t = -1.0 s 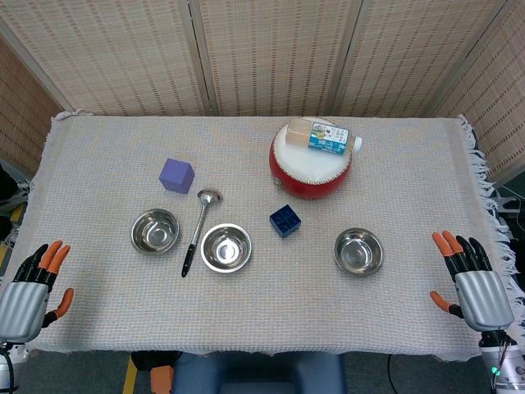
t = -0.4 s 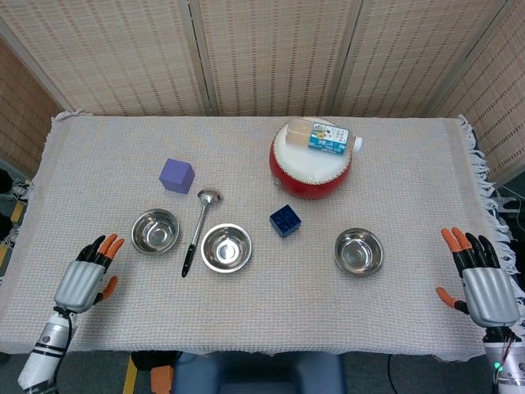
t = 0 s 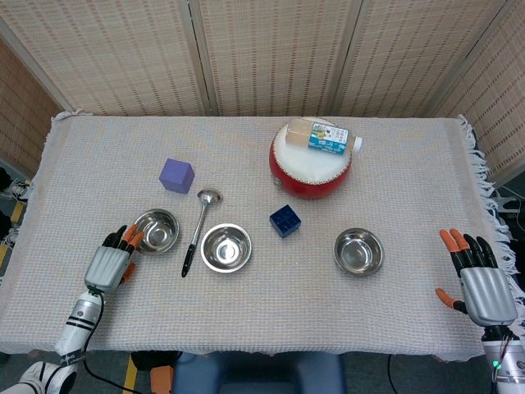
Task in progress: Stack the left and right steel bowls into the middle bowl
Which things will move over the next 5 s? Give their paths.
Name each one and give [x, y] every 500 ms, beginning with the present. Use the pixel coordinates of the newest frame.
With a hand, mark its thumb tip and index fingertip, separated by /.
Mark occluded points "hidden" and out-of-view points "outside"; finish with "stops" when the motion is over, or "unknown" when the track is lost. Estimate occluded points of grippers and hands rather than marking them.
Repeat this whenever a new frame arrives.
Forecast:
steel bowl: [155, 231] [164, 240] [216, 236] [232, 243] [243, 239] stops
steel bowl: [226, 248] [226, 248] [231, 248] [235, 245] [243, 240] stops
steel bowl: [358, 251] [358, 251] [358, 251] [358, 251] [358, 251] [358, 251] [358, 251] [344, 248] [304, 232] [244, 235] [241, 238]
left robot hand: [133, 264]/[143, 233] [151, 240]/[155, 218] [208, 239]/[215, 215] [226, 243]/[231, 222] [225, 258]/[239, 230] [174, 277]/[185, 242] [146, 279]/[156, 244] [136, 274]/[146, 239] [125, 271]/[131, 235] [100, 269]/[102, 231] [90, 271]/[91, 231]
right robot hand: [436, 290]/[441, 231] [435, 292]/[437, 234] [438, 296]/[442, 236] [443, 294]/[450, 234] [441, 295]/[449, 234] [395, 300]/[383, 245] [361, 280]/[354, 233] [349, 262]/[345, 227] [310, 245]/[304, 212] [250, 249]/[237, 217] [254, 270]/[228, 227]

